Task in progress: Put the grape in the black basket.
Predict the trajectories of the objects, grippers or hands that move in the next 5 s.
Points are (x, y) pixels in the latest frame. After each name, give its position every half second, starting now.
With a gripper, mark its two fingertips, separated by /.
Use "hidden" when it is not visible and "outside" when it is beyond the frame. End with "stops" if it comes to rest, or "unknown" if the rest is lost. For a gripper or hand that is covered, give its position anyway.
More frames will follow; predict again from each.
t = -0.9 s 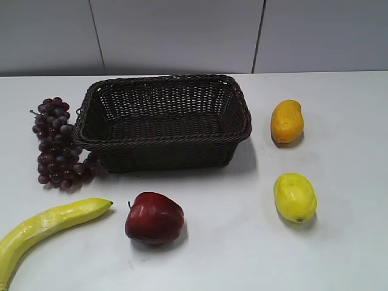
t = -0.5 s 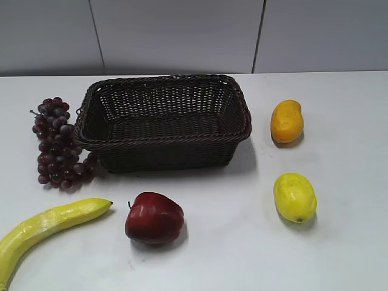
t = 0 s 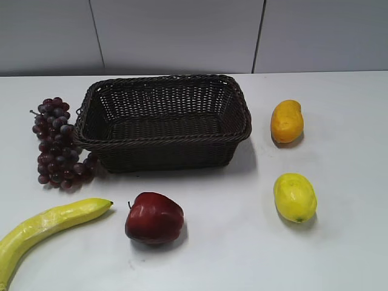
bunch of purple grapes: (59, 146) (59, 146) (59, 146) (59, 146) (58, 145) (57, 144) (17, 44) (77, 23) (130, 55) (146, 101) (147, 123)
black robot gripper: outside outside outside (54, 114)/(26, 125) (58, 119)/(35, 130) (63, 124)/(43, 135) outside outside (158, 53)/(147, 64) (158, 65)/(146, 77) (158, 75)/(144, 87)

